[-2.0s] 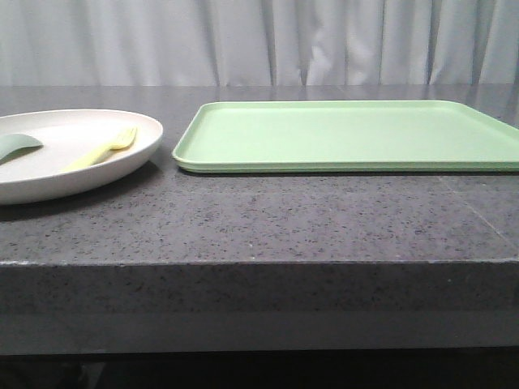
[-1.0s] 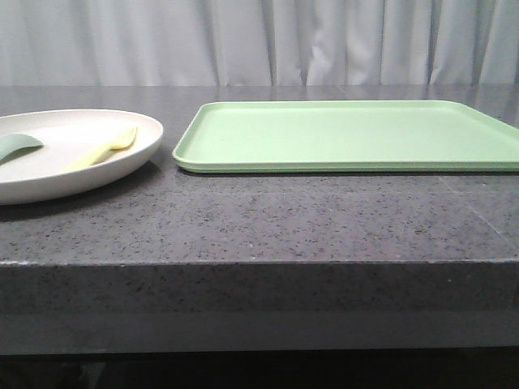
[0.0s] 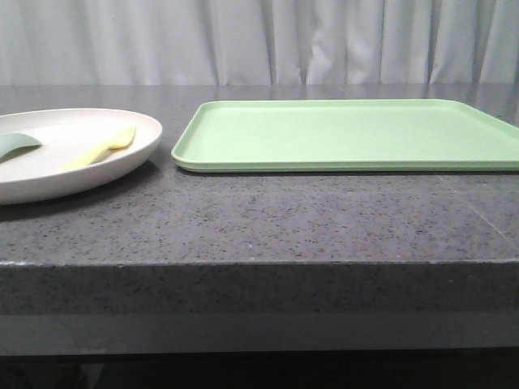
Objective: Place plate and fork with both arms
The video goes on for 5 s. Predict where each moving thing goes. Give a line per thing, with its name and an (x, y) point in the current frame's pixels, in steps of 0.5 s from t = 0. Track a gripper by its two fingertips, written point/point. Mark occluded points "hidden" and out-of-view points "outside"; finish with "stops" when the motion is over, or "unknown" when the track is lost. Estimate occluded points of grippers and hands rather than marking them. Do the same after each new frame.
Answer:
white plate: (47, 156) (47, 156) (47, 156) (47, 156) (47, 156) (47, 156) (47, 156) (47, 155) (46, 153) (45, 152) (85, 93)
yellow fork: (101, 151) (101, 151) (101, 151) (101, 151) (101, 151) (101, 151) (101, 151) (100, 151) (98, 151) (95, 151) (137, 97)
grey-green spoon: (6, 149) (6, 149) (6, 149) (6, 149) (6, 149) (6, 149) (6, 149) (6, 148) (6, 144) (6, 139) (41, 86)

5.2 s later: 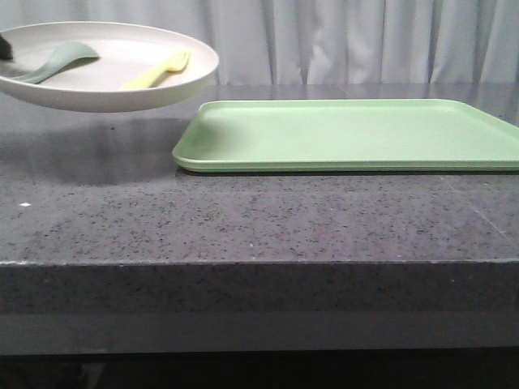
white plate: (102, 66) (288, 66) (313, 89) (338, 112) (348, 121) stops
yellow fork: (156, 72) (333, 71) (356, 91) (379, 112) (388, 120) stops
grey-green spoon: (57, 62) (243, 64) (269, 86) (296, 108) (306, 117) stops
robot's left gripper: outside/(2, 54) (195, 57)/(197, 56) (256, 103)/(258, 102) (248, 110)/(268, 99) (221, 32)/(237, 26) outside (50, 1)/(50, 1) outside outside stops
robot's right gripper: outside outside outside outside outside outside outside outside (411, 3)/(461, 16) (366, 87)/(405, 97) (365, 117)/(399, 125)

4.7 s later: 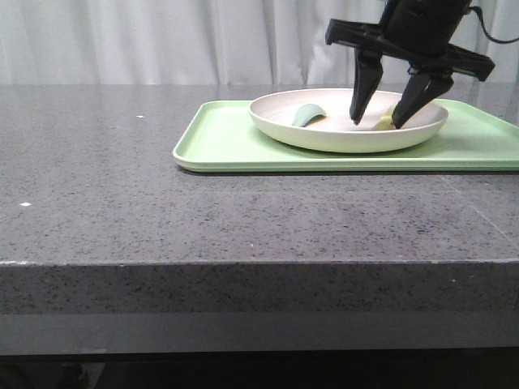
yellow fork: (388, 120) (388, 120) (421, 103) (454, 86) (487, 73) (477, 119) (472, 131) stops
robot's right gripper: (365, 105)/(400, 114) (365, 117)/(399, 126) (376, 111)/(384, 113) (402, 57)/(411, 58) (489, 72)/(498, 72) (476, 123)/(487, 123) (488, 26)/(512, 26) outside outside outside outside

